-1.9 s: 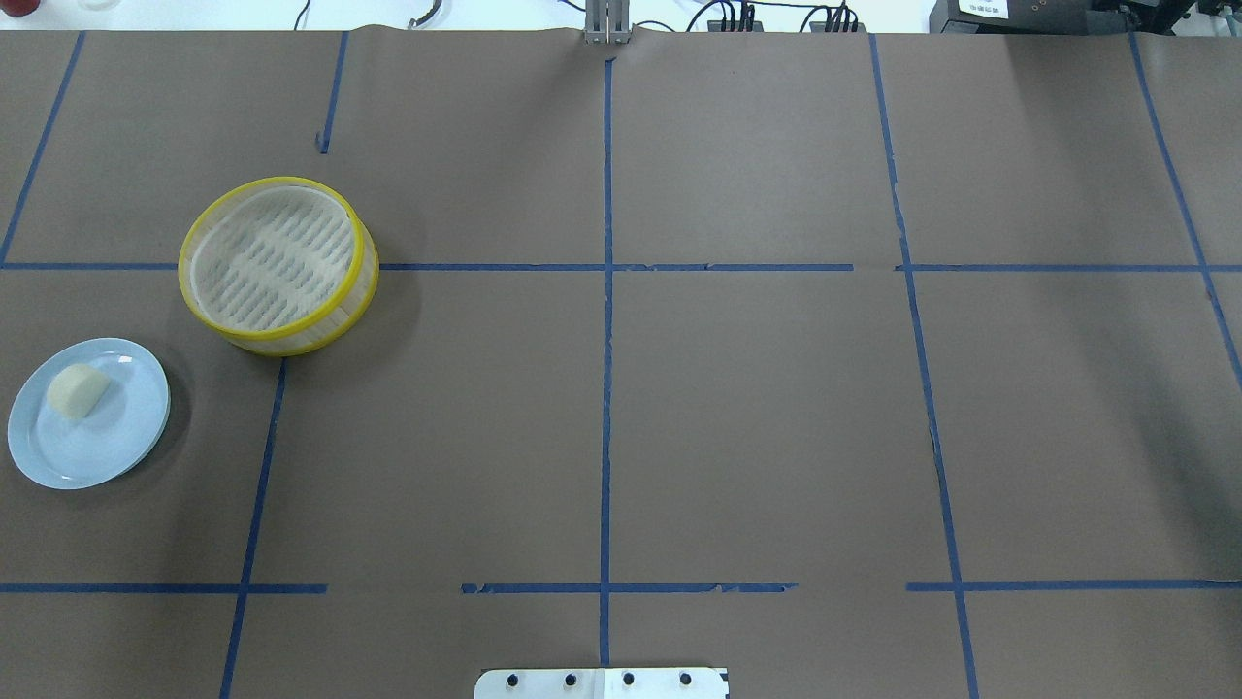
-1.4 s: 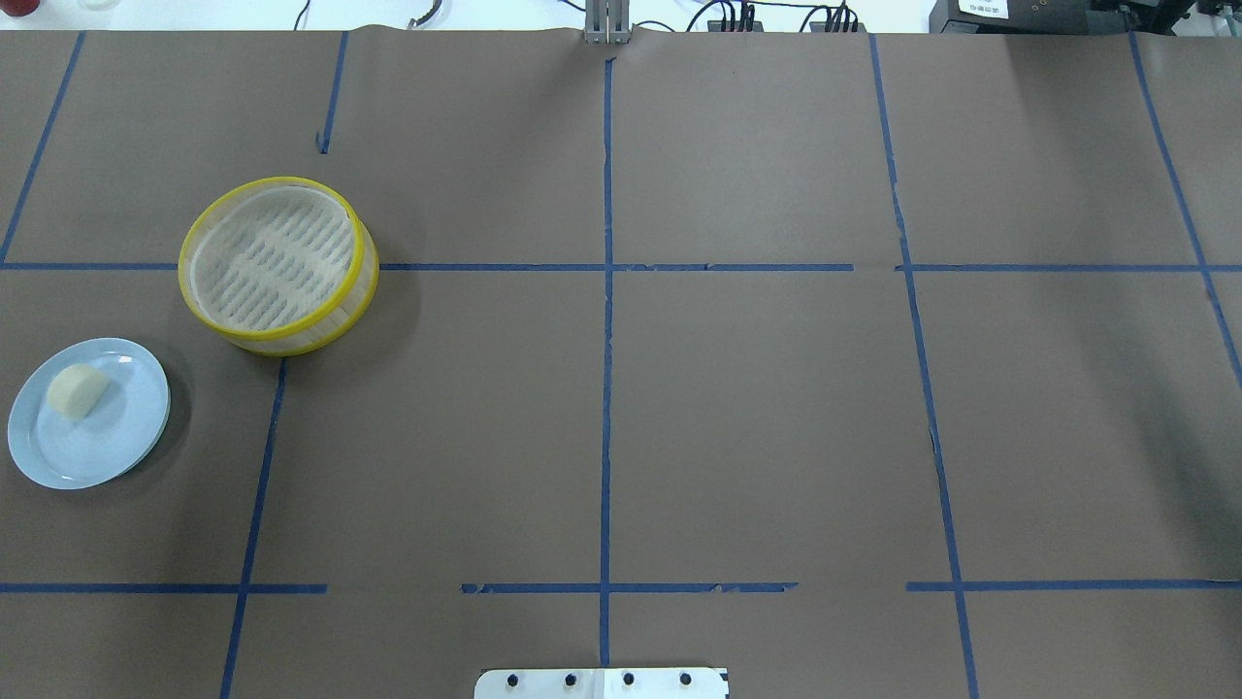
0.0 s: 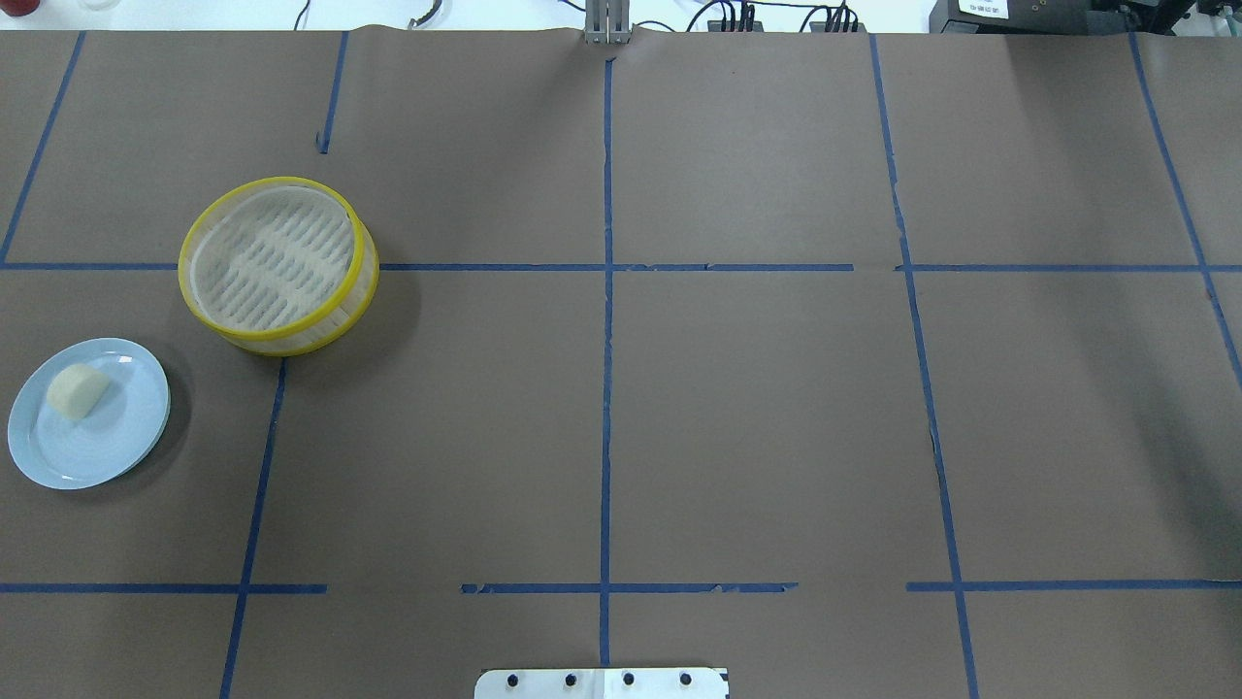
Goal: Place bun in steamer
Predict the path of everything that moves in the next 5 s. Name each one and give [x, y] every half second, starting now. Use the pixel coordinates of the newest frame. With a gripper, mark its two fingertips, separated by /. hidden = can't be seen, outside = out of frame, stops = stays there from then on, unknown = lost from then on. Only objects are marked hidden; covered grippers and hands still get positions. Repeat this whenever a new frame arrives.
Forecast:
robot's left gripper: outside outside/[10, 305] outside/[64, 343] [17, 360]/[87, 368] [29, 383]/[97, 392] [35, 390]/[102, 400] [45, 391]/[103, 399] [60, 391]/[99, 397] stops

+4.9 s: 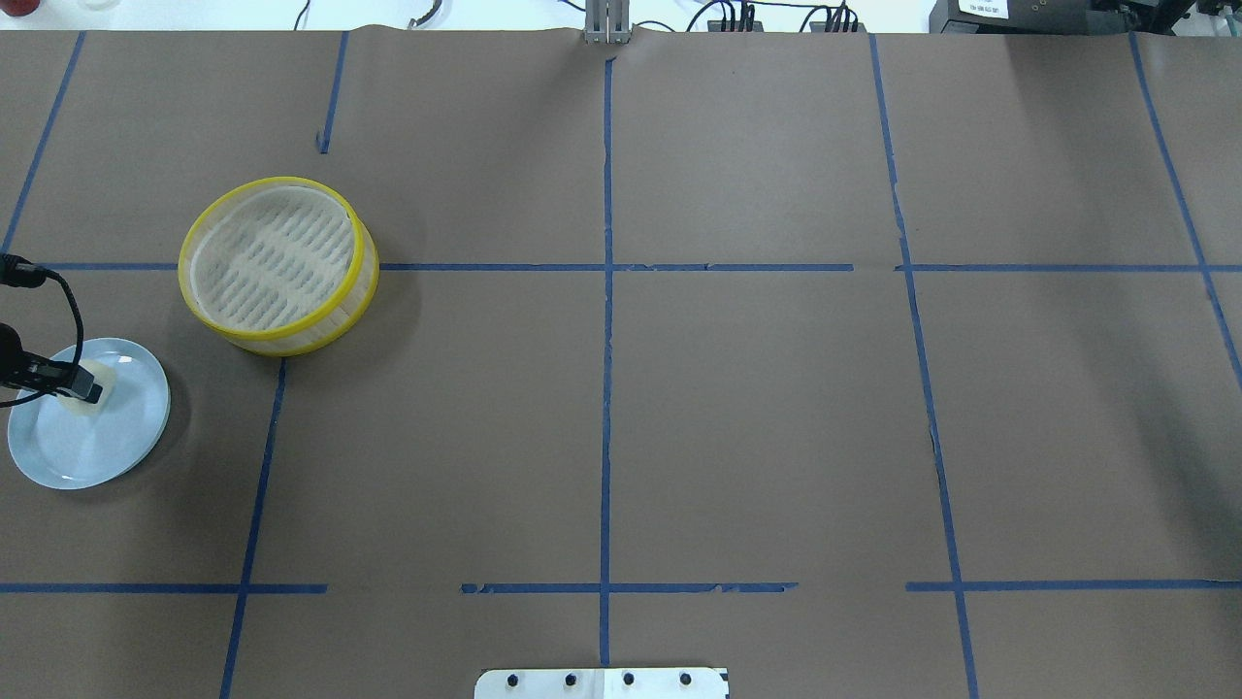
white bun: [85, 388] [73, 388] [69, 378] [149, 310] [217, 253] [239, 248] [260, 243] [273, 265] [279, 274] stops
robot's left gripper: [68, 390]/[94, 394] [54, 394]/[81, 399] [46, 385]/[73, 388] [121, 315]/[146, 318] [209, 252]/[234, 255] [243, 237]/[264, 239] [248, 251]/[268, 254] [261, 270]/[282, 273] [241, 267]/[300, 274] [234, 245]/[303, 254] [164, 188]/[239, 197]

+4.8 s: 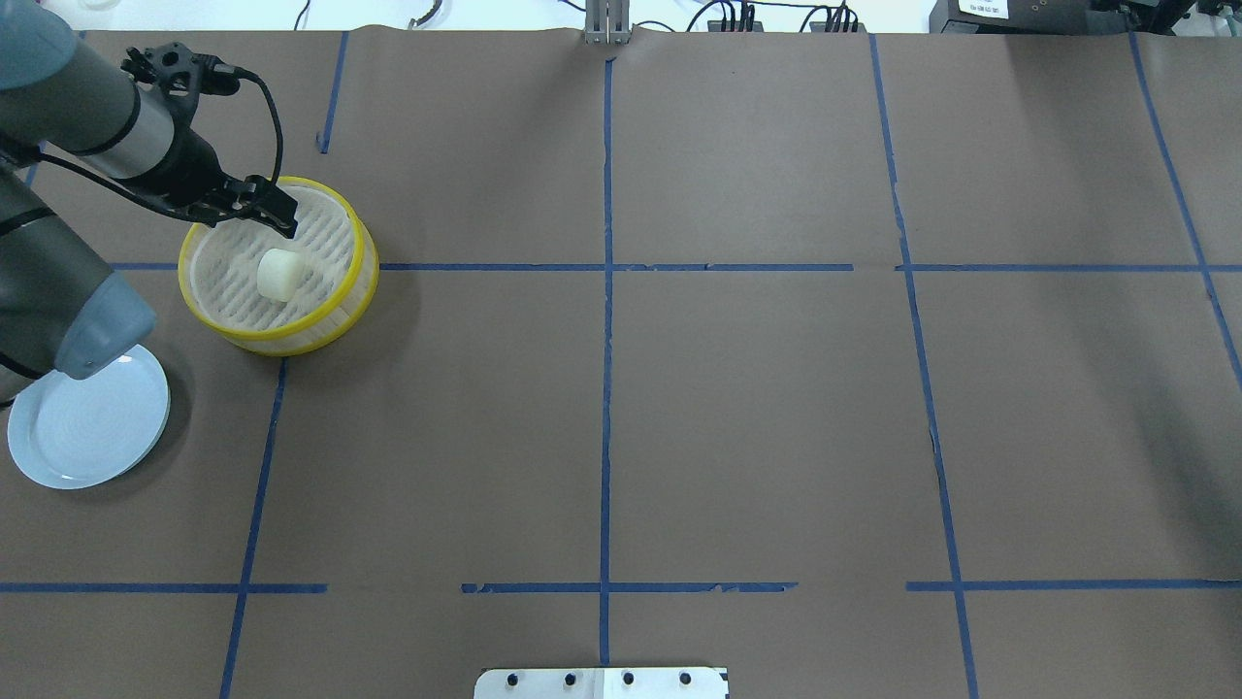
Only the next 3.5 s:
robot's left gripper: [215, 218]/[287, 229] [28, 155]/[112, 157] outside outside outside outside stops

